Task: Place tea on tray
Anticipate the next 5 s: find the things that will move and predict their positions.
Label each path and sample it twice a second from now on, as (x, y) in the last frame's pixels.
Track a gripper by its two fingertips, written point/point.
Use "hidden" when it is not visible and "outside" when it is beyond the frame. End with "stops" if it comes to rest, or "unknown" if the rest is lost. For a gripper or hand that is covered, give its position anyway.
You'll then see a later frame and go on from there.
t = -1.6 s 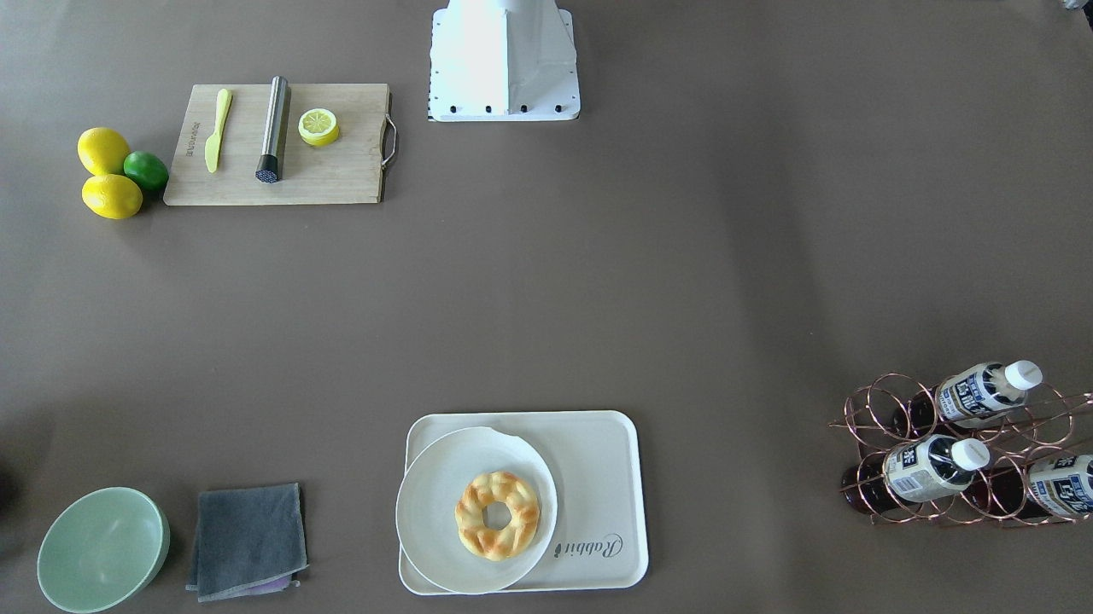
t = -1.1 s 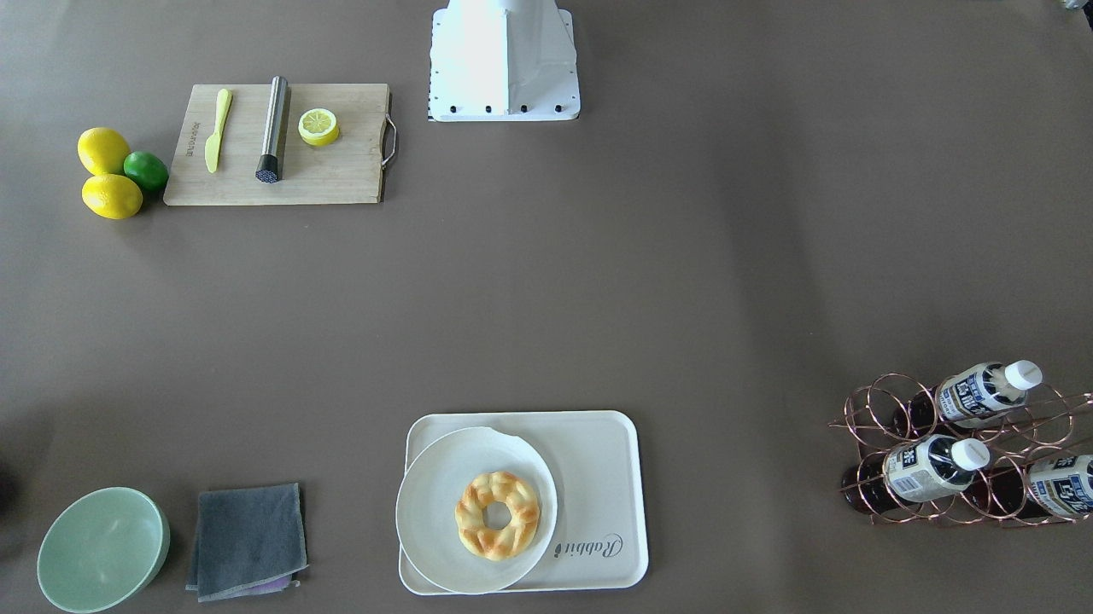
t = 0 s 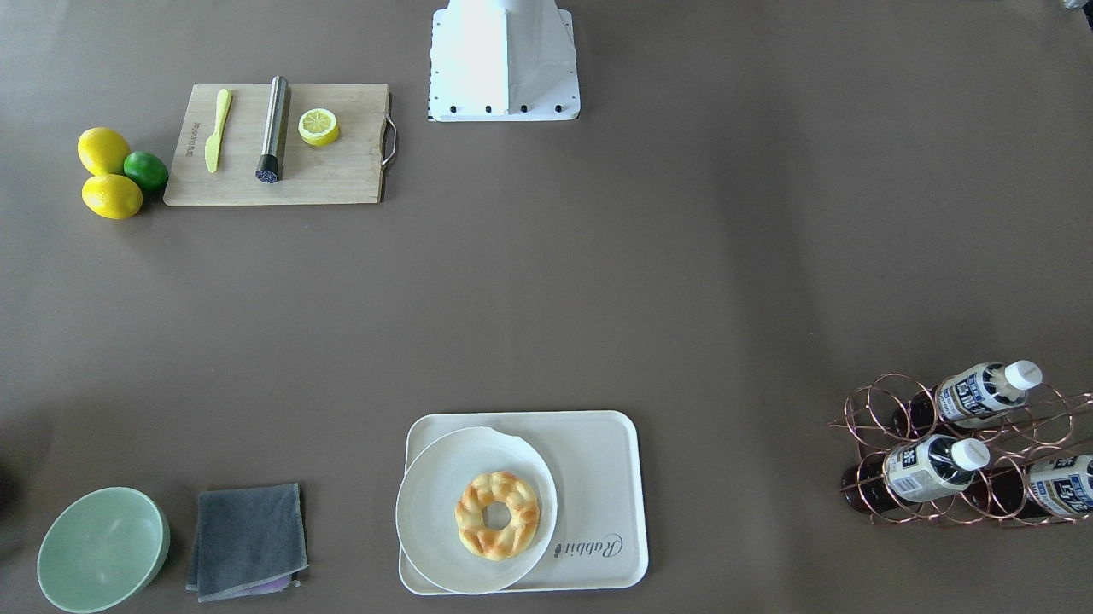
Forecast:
robot's left gripper: outside outside outside outside outside outside/(1030, 263) (1074, 318)/(997, 309) (1059, 381)/(983, 371) (1047, 394)/(985, 385) (1048, 388)/(985, 379) (1042, 386)/(991, 378)

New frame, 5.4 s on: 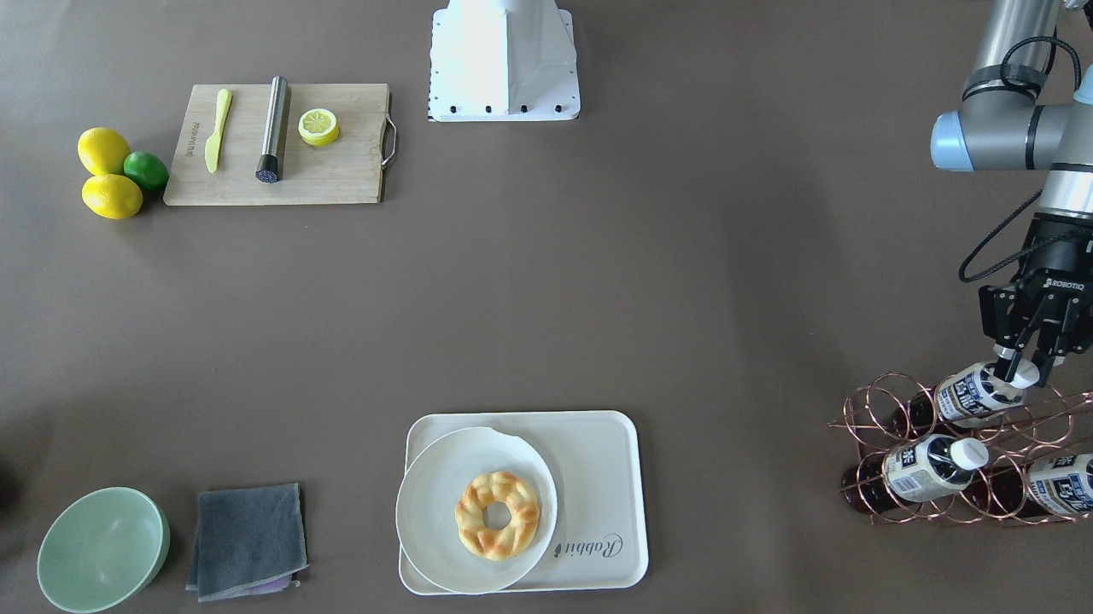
tea bottle with white cap: (967, 397) (991, 366) (1015, 334) (1024, 303) (887, 275) (757, 258) (634, 251) (527, 246) (524, 249) stops
tea bottle with white cap: (1045, 488) (1045, 478) (1045, 468) (1045, 459) stops
robot's left gripper: (1029, 385)/(1000, 381) (1039, 373)/(1011, 367) outside/(1089, 332) outside (1057, 236)/(1021, 227) (721, 233)/(692, 219) (557, 212)/(533, 200) (534, 211)/(512, 201) (528, 218)/(507, 208) (533, 217)/(500, 201) (556, 206)/(493, 171)

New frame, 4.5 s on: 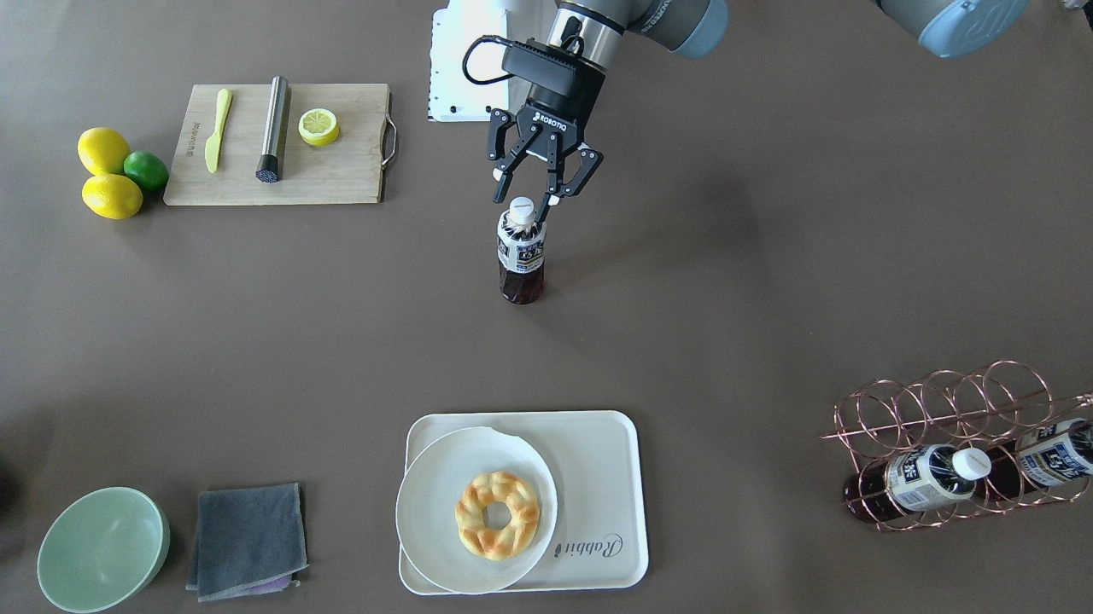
robot's left gripper: (533, 217)/(501, 202) (555, 206)/(493, 171) (756, 257)/(687, 215) (1052, 255)/(982, 230) outside outside outside stops
robot's right gripper: outside outside outside outside outside (280, 209)/(221, 272) (443, 193)/(393, 249) (525, 159)/(480, 209) (543, 166)/(497, 211) (538, 184)/(492, 225) (549, 190)/(505, 227)

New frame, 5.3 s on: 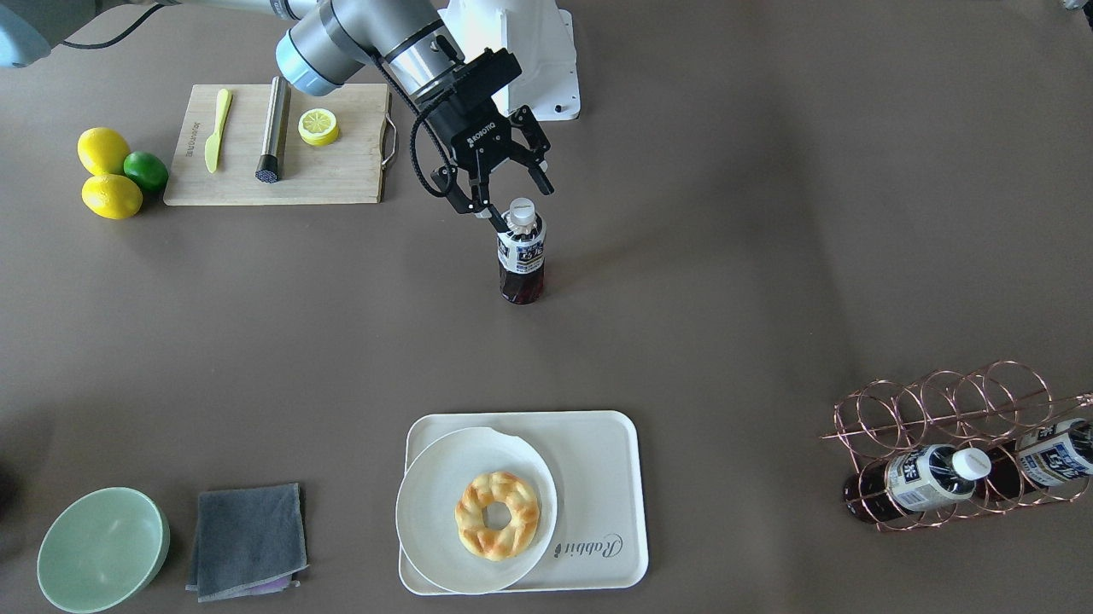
tea bottle with white cap: (521, 252) (528, 251) (540, 259) (579, 311) (606, 361) (607, 406) (608, 451) (608, 477) stops
robot's right gripper: (550, 194)/(508, 229) (548, 201)/(518, 227) (557, 205)/(538, 221) (588, 233)/(563, 249) (653, 354)/(623, 367) (655, 447)/(625, 458) (640, 475)/(611, 486) (641, 470)/(613, 480) (643, 467)/(613, 478) (673, 450)/(604, 476) (669, 410)/(581, 449)

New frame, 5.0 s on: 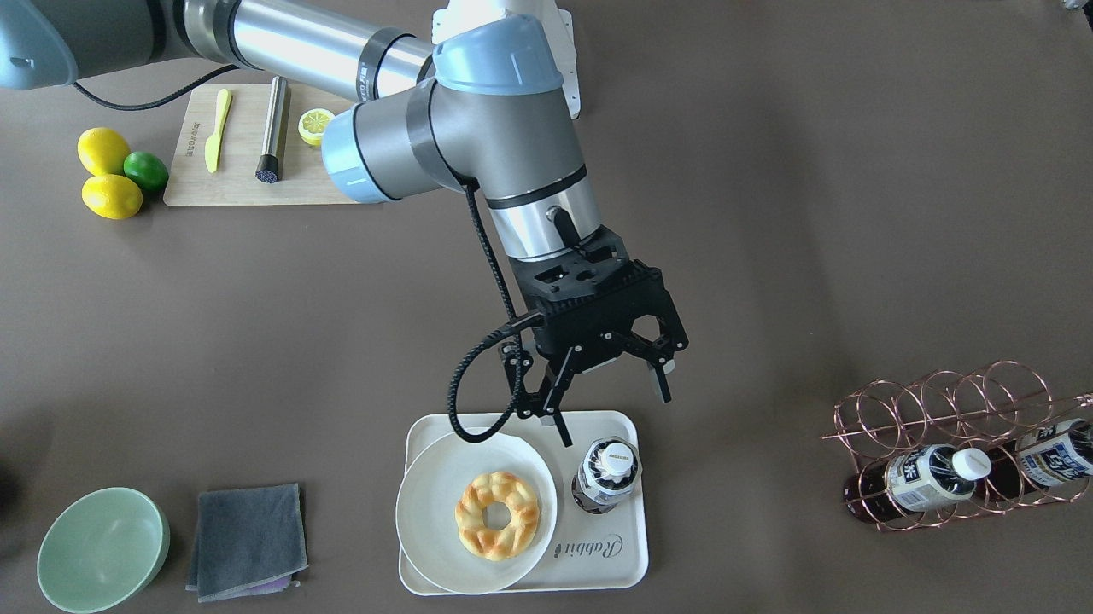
robot's right gripper: (665, 408)/(576, 447) (418, 332)/(327, 361) (170, 283)/(82, 283) outside outside outside outside outside outside outside outside

